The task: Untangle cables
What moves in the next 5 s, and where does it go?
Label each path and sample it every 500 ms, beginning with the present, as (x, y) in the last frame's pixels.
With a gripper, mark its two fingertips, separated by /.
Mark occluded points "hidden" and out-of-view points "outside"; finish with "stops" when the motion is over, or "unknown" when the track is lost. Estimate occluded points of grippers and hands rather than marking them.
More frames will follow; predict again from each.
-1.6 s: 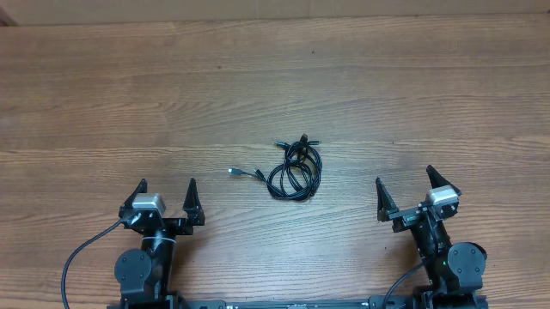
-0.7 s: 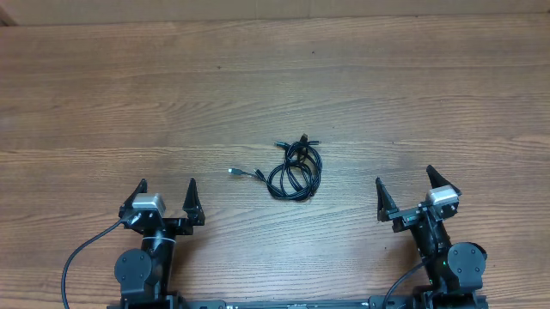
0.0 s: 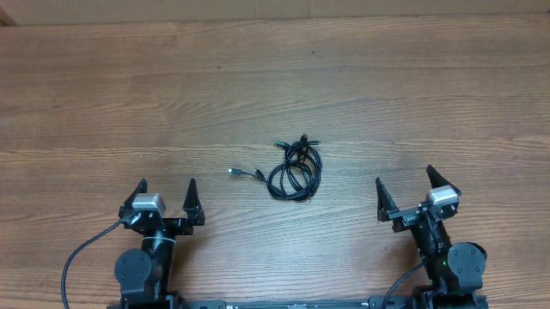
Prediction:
robot's left gripper: (148, 181)/(192, 180) (148, 181)/(192, 180) (148, 181)/(192, 180) (148, 181)/(192, 180) (148, 181)/(192, 180) (149, 180)/(193, 180) (150, 185)/(195, 186) (156, 182)/(201, 187) (156, 168)/(202, 176) (189, 149)/(230, 167) (244, 150)/(278, 174)

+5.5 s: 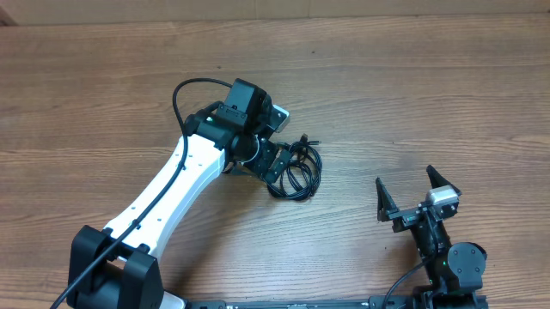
tangled black cable bundle: (293, 171) (293, 171) (293, 171) (293, 171) (293, 171) (293, 171) (293, 171) (293, 171) (293, 173) (292, 174) (292, 152)
robot's left gripper: (250, 146)/(284, 167) (249, 149)/(286, 161) (237, 152)/(277, 160) (252, 157)/(289, 162) (266, 159)/(297, 160) (267, 159)/(294, 157) (268, 160)/(290, 158) (272, 156)/(291, 154) (282, 157)/(291, 157) (288, 159)/(288, 159) (289, 143)/(289, 143)
robot's right gripper: (380, 179)/(426, 167) (380, 179)/(426, 167) (381, 179)/(426, 167) (381, 177)/(426, 165) (390, 181)/(428, 179) (391, 160)/(430, 167) (361, 143)/(393, 152) (358, 139)/(390, 147) stops

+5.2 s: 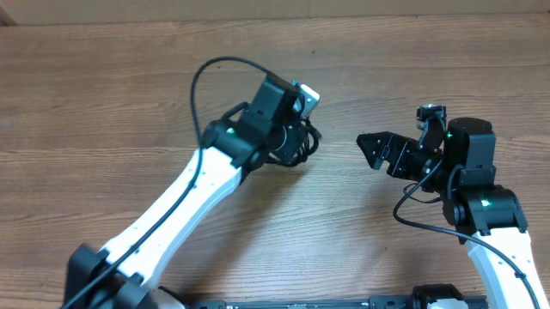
tangled black cable bundle: (292, 143) (301, 155) (312, 161) (319, 164) stops
robot's left gripper: (290, 126)/(290, 126) (298, 141)/(298, 141) (304, 140)/(304, 140) (315, 148)/(315, 148) (323, 152)/(323, 152) (319, 156)/(319, 156) (323, 152)/(323, 152) stops
robot's right gripper: (360, 140)/(389, 146) (347, 148)/(367, 135) (342, 164)/(349, 149) (340, 170)/(345, 151) (332, 179)/(337, 155) (331, 170)/(336, 146) (334, 161)/(336, 153) stops

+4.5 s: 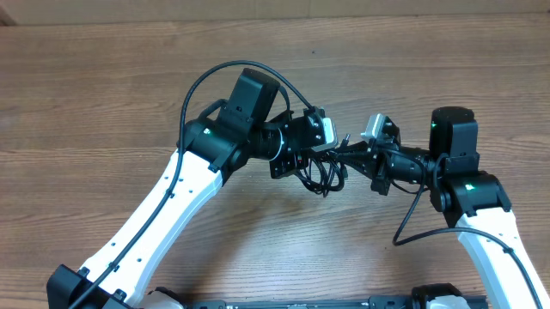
tangled black cable bundle: (322, 168) (321, 168) (320, 167) (317, 167) (319, 161) (324, 154) (322, 152) (320, 150) (317, 134) (319, 135) (322, 140)
robot's left gripper: (323, 152)/(323, 152) (322, 151)/(322, 151) (321, 152)/(321, 152) (319, 151)/(319, 151) (323, 136)/(324, 139) (323, 136)/(324, 138) (325, 134)/(325, 134) (331, 124)/(331, 124) (318, 110)/(319, 110) (318, 119)/(318, 119) (336, 124)/(336, 124)
robot's right gripper: (335, 154)/(335, 153) (334, 158)/(336, 150) (335, 153)/(335, 153) (335, 153)/(335, 153) (337, 159)/(337, 159) (335, 157)/(335, 157) (334, 158)/(334, 158) (333, 158)/(333, 158) (333, 158)/(333, 158) (335, 154)/(336, 151) (333, 159)/(341, 137)

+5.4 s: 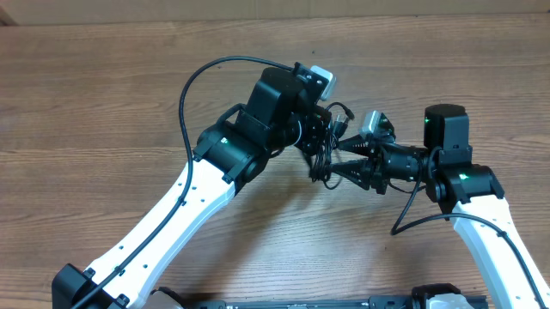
tangled black cable bundle: (325, 144) (309, 150) (285, 161) (280, 164) (281, 163) (278, 161) (270, 155) (270, 155) (270, 155) (271, 150) (283, 156)
robot's left gripper: (327, 114)/(327, 114) (316, 113)/(316, 113) (287, 129)/(287, 129) (281, 150)/(281, 150) (268, 139)/(294, 144) (270, 149)/(304, 158) (260, 165)/(295, 177) (267, 168)/(303, 182) (284, 174)/(285, 174) (288, 146)/(289, 147) (282, 179)/(282, 181)
robot's right gripper: (330, 165)/(335, 147) (330, 165)/(335, 148) (333, 161)/(341, 145) (333, 161)/(342, 145) (334, 160)/(343, 145) (359, 142)/(373, 142) (405, 134)/(417, 143) (407, 134)/(418, 144) (408, 135)/(417, 143) (387, 134)/(392, 135) (355, 142)/(355, 138)

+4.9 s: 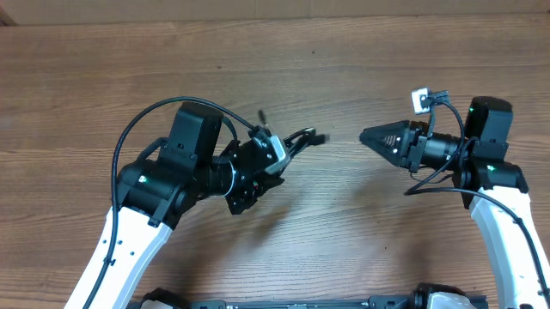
tangled black cable bundle: (281, 152) (292, 170) (294, 176) (299, 175) (296, 170) (296, 168) (296, 162) (297, 163) (297, 162) (295, 158) (287, 150)
robot's left gripper: (279, 178)/(280, 180) (288, 196)/(288, 197) (291, 200)/(291, 201) (302, 196)/(303, 197) (297, 188)/(297, 189) (298, 182)/(299, 183) (301, 178)/(301, 179) (303, 179)/(303, 180) (302, 178)/(302, 179) (294, 170)/(294, 171) (286, 163)/(287, 163)
robot's right gripper: (362, 136)/(364, 133) (339, 152)/(339, 139) (338, 146)/(339, 124) (320, 161)/(318, 138) (319, 156)/(318, 142) (319, 155)/(319, 146) (319, 158)/(319, 142) (319, 154)/(319, 142) (319, 149)/(319, 149) (319, 145)/(319, 145) (339, 118)/(339, 118)

